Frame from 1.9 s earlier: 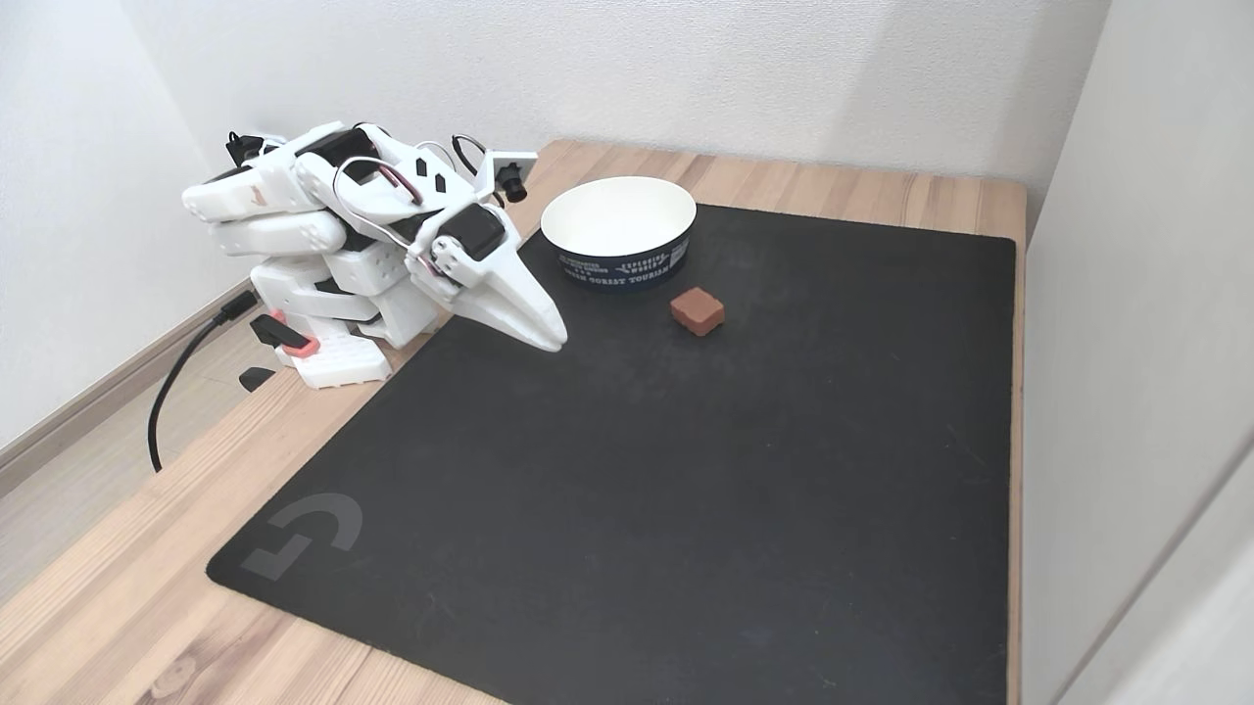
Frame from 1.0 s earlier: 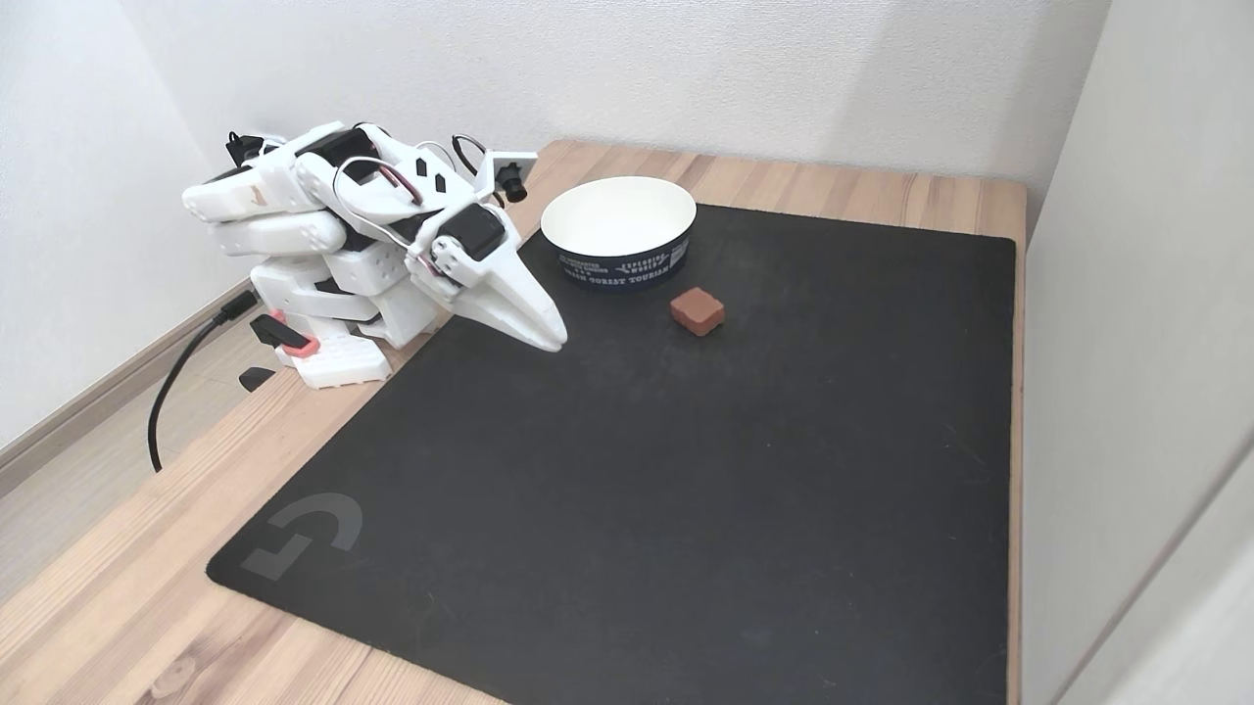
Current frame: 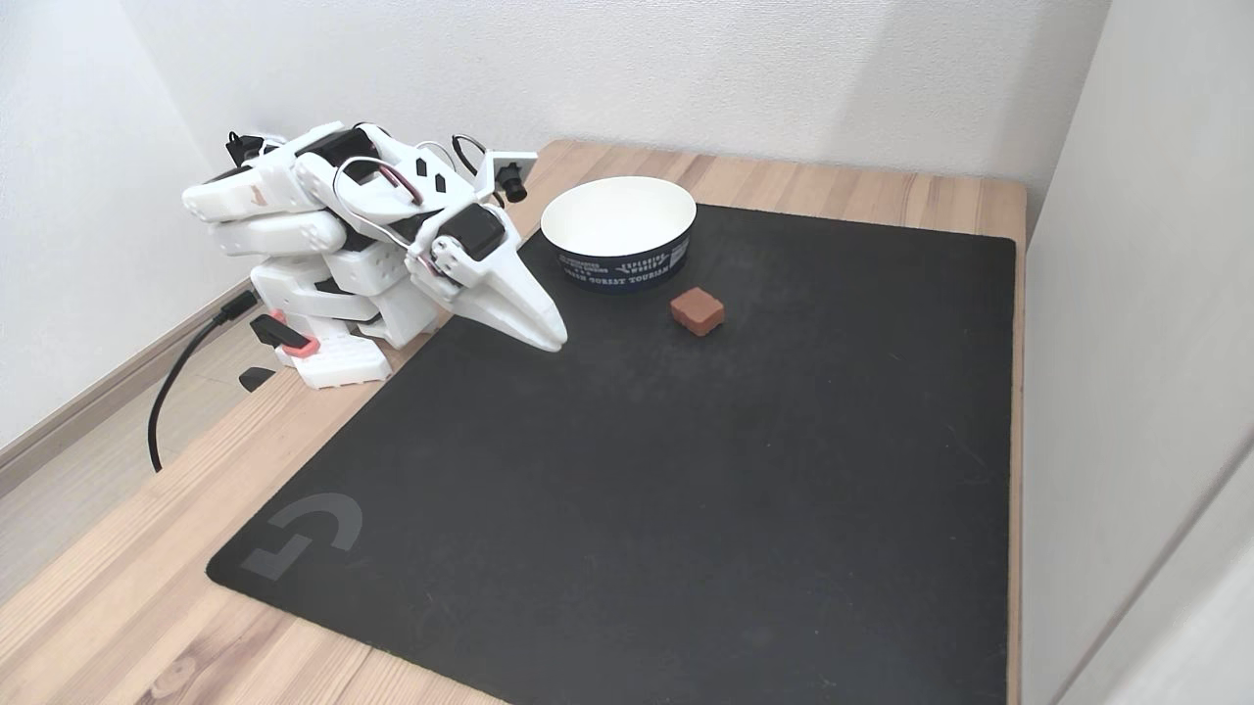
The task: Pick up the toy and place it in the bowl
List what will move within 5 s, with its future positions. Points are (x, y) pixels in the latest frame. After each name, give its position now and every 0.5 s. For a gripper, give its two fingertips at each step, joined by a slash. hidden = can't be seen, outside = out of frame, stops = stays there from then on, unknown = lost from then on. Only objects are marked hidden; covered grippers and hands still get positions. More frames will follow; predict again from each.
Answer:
gripper: (561, 352)/(561, 352) (561, 352)/(561, 352) (561, 352)/(561, 352) (561, 352)/(561, 352) (560, 352)/(561, 352) (589, 286)/(589, 285) (670, 266)/(671, 266) (698, 282)/(698, 282) (706, 284)/(707, 284) (695, 286)/(696, 286) (695, 288)/(695, 288)

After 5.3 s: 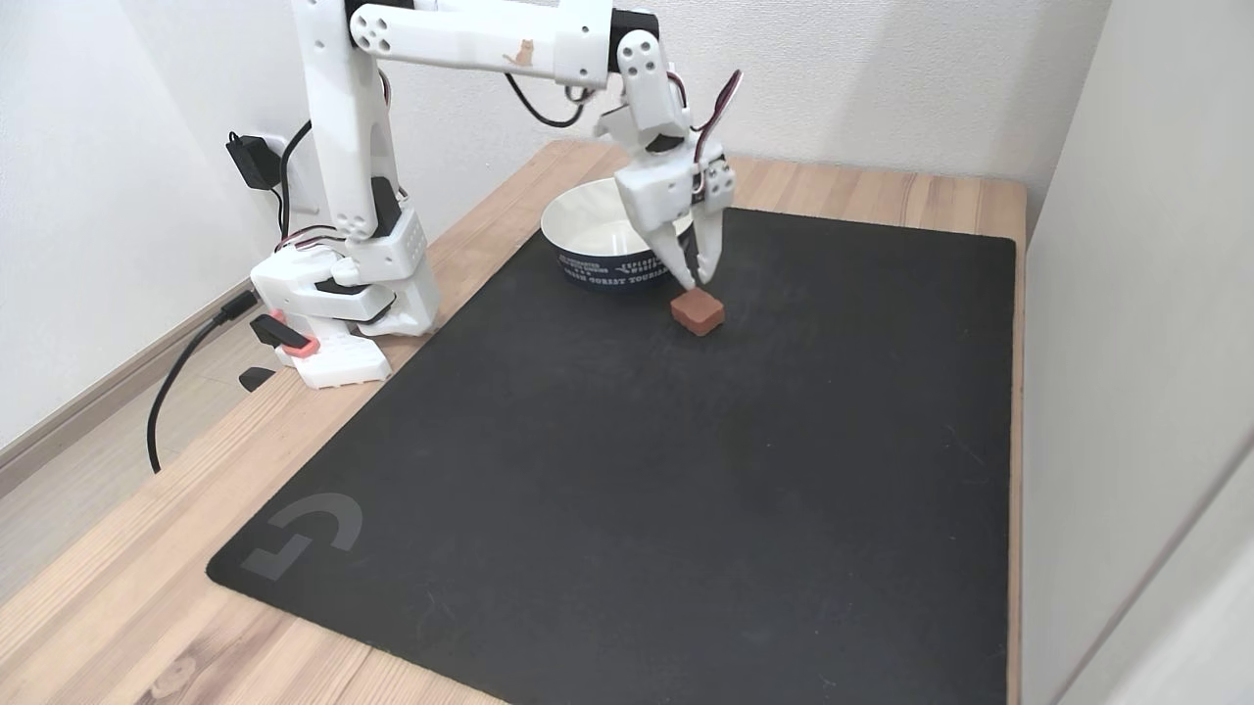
small brown block: (698, 311) (698, 311) (698, 311) (698, 311) (698, 311) (698, 311) (698, 311) (698, 311) (693, 313) (706, 287) (696, 200)
gripper: (696, 288)/(696, 288) (691, 287)/(693, 286) (674, 293)/(725, 267) (673, 297)/(726, 272) (660, 323)/(712, 303) (662, 346)/(714, 328) (661, 347)/(712, 329) (663, 348)/(698, 335) (670, 346)/(685, 340) (679, 338)/(689, 334) (713, 191)/(723, 184)

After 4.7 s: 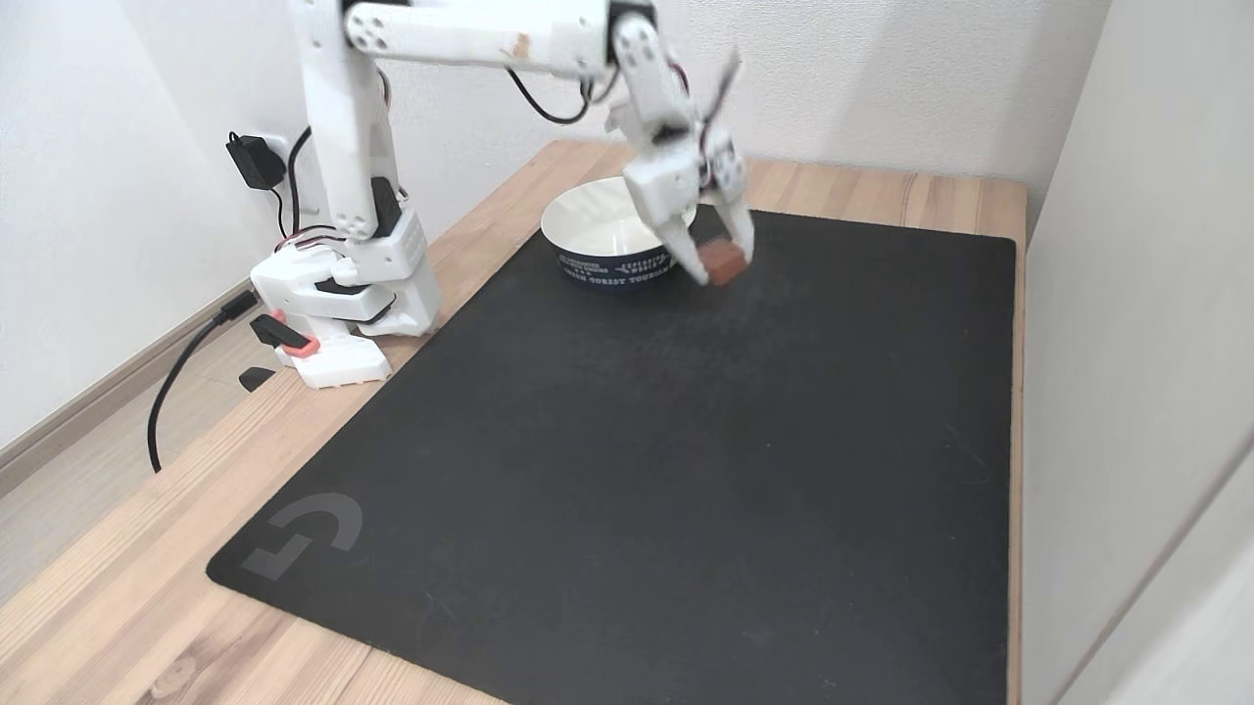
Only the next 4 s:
small brown block: (721, 262) (674, 145) (598, 208) (627, 247) stops
gripper: (712, 280)/(722, 274) (673, 169)/(681, 161) (595, 228)/(603, 221) (593, 236)/(623, 210) (645, 172)/(647, 170) (588, 303)/(588, 302) (565, 347)/(565, 347) (558, 356)/(558, 355) (558, 356)/(558, 355)

